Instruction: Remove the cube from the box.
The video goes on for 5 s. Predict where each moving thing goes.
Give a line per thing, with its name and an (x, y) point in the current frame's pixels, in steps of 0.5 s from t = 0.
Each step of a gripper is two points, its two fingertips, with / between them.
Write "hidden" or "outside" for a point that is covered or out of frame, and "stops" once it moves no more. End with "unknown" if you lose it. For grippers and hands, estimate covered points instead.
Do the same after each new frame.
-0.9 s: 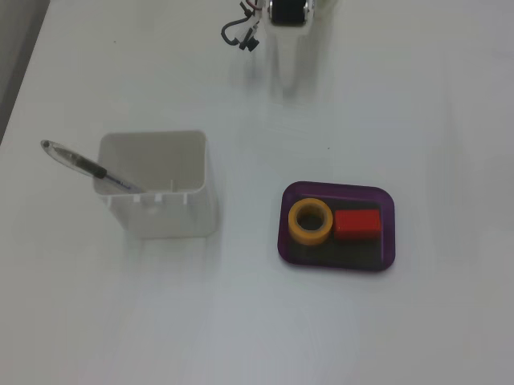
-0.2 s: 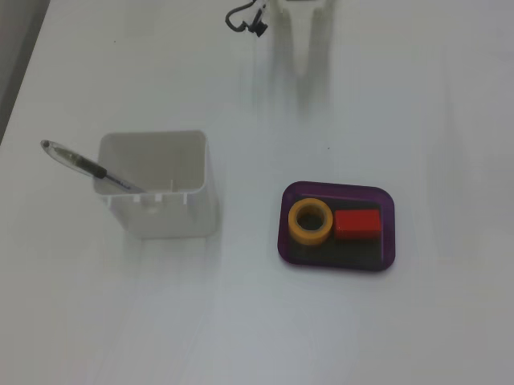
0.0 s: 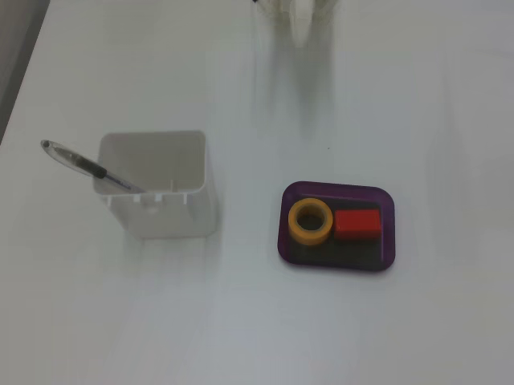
red block: (357, 225) (357, 225) (357, 225) (357, 229) (357, 229) (357, 230) (364, 201) (355, 174) (341, 149) (331, 131) (332, 130)
gripper: (300, 50)/(301, 50) (371, 116)/(374, 127) (386, 204)/(388, 221) (358, 223)/(357, 240) (358, 223)/(357, 240) (352, 225)/(351, 242) (359, 210)/(358, 216) (358, 149)/(358, 155) (341, 124)/(341, 130) (330, 132)/(330, 138) (328, 121)/(328, 138)

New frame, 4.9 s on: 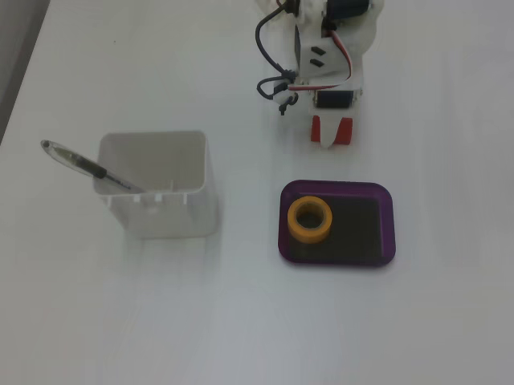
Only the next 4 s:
gripper: (328, 122)/(328, 138) (330, 106)/(329, 123) (324, 42)/(322, 51) (295, 57)/(291, 62) (287, 69)/(282, 75) (288, 69)/(287, 69) stops

